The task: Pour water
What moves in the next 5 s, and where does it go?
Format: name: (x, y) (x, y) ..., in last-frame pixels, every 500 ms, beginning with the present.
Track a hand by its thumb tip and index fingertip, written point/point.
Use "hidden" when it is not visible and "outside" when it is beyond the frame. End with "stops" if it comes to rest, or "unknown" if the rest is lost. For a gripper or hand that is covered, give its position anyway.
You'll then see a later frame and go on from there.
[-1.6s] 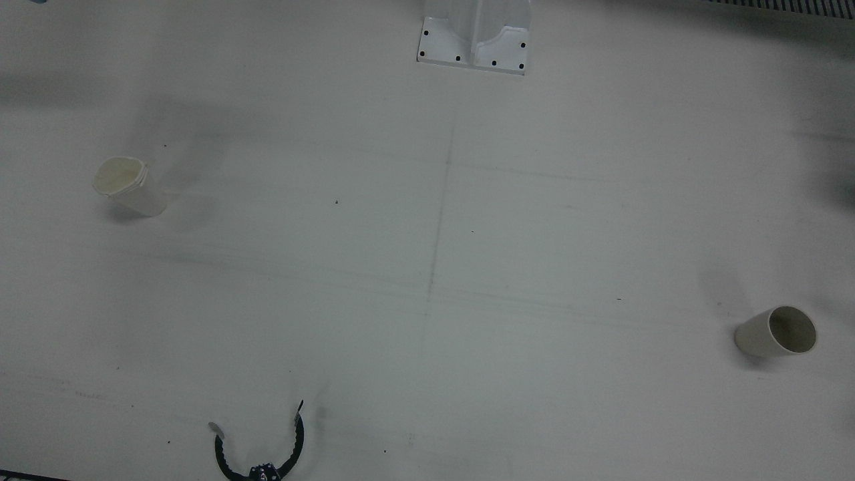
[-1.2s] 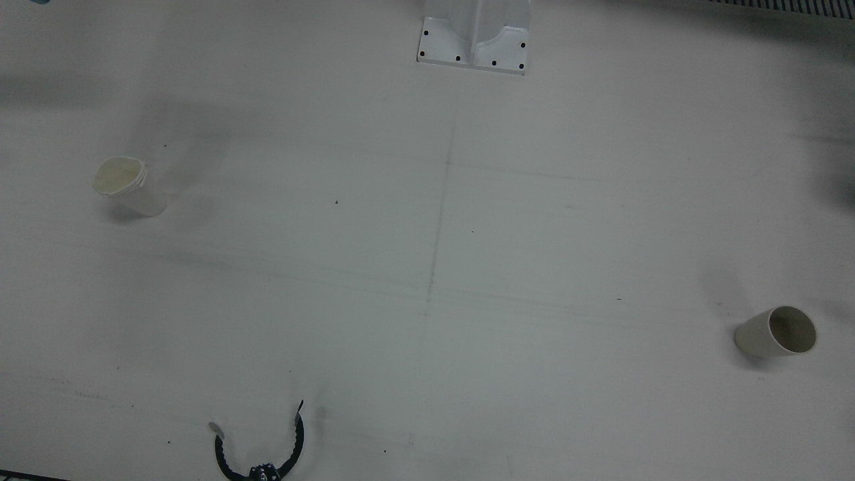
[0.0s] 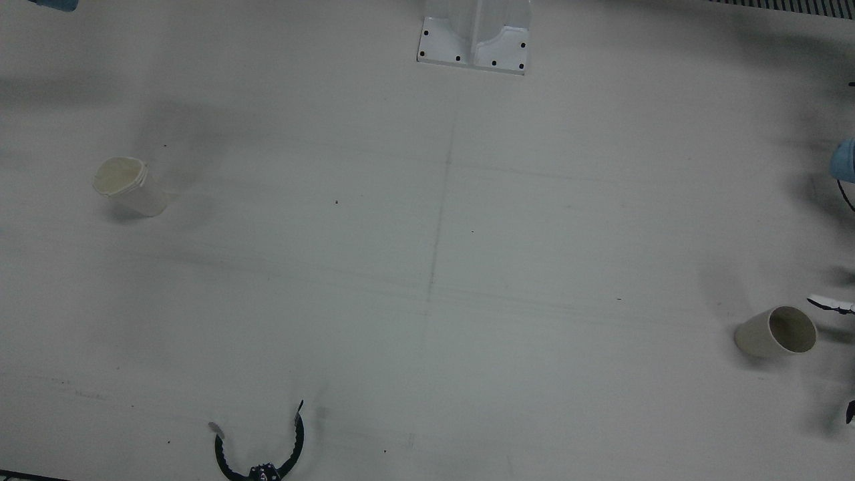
beige plastic cup: (775, 333) (775, 333) (775, 333) (774, 334) (773, 336) (772, 338) (767, 326) (761, 313) (758, 304) (760, 301) (763, 298)
right robot hand: (808, 298)/(847, 421) (785, 294)/(813, 416) (762, 291)/(782, 411) (750, 290)/(766, 406) (746, 294)/(766, 382) (743, 298)/(767, 358) (737, 290)/(763, 345) (730, 282)/(759, 334) (726, 276)/(757, 325) (728, 273)/(760, 323) (730, 270)/(762, 321)

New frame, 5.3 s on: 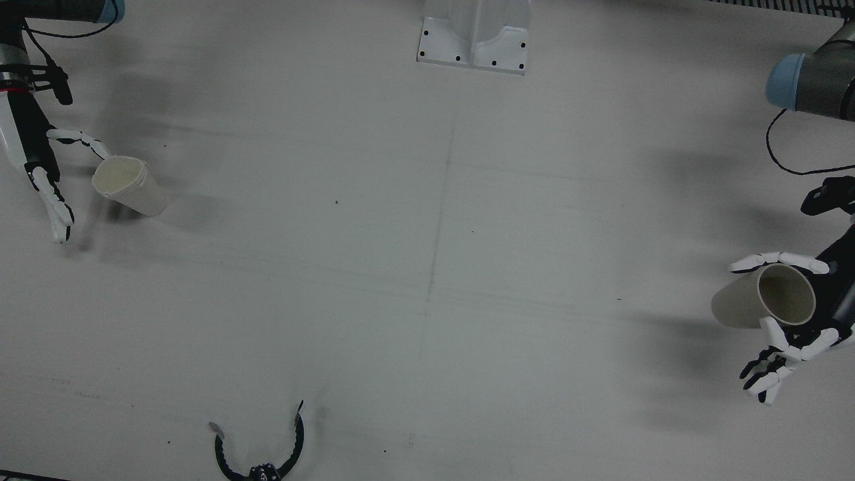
white paper cup: (130, 187) (134, 191) (139, 194) (125, 189) (87, 172) (102, 166) (212, 177) (317, 186) (277, 165) (237, 144) (216, 134)
beige plastic cup: (764, 297) (775, 291) (786, 286) (774, 282) (733, 280) (671, 272) (572, 250) (476, 230) (488, 231) (500, 233) (549, 243)
left robot hand: (108, 158)/(71, 223) (127, 166)/(106, 222) (145, 173)/(141, 221) (140, 170)/(141, 216) (107, 154)/(97, 207) (124, 148)/(112, 200) (231, 162)/(237, 199) (333, 176)/(355, 197) (297, 156)/(310, 178) (260, 137)/(264, 158) (242, 127)/(240, 148)
right robot hand: (731, 269)/(764, 319) (742, 264)/(777, 314) (753, 259)/(790, 309) (741, 255)/(777, 305) (702, 252)/(731, 301) (643, 242)/(662, 291) (548, 221)/(552, 268) (456, 200)/(447, 246) (467, 202)/(460, 247) (479, 203)/(474, 248) (527, 214)/(528, 259)

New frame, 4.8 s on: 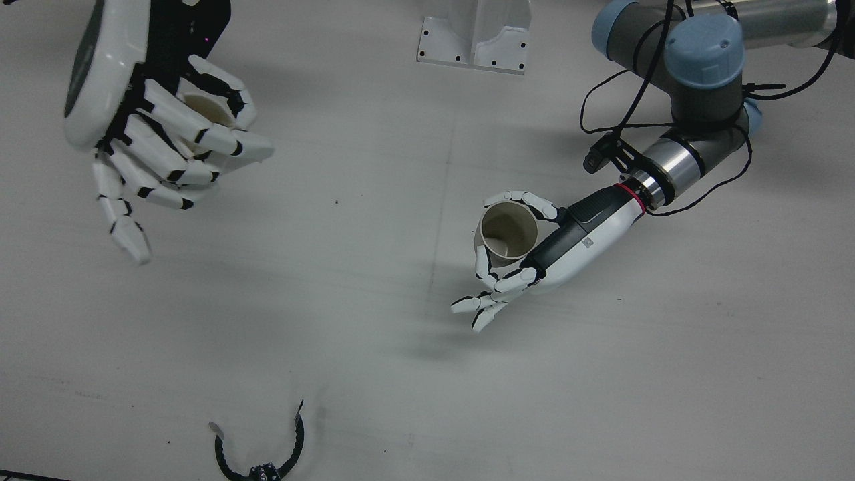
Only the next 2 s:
beige plastic cup: (506, 234) (595, 253) (684, 272) (718, 281) (746, 290)
right robot hand: (485, 203)/(481, 249) (572, 225)/(578, 270) (660, 247)/(675, 291) (694, 257)/(711, 299) (723, 266)/(741, 306)

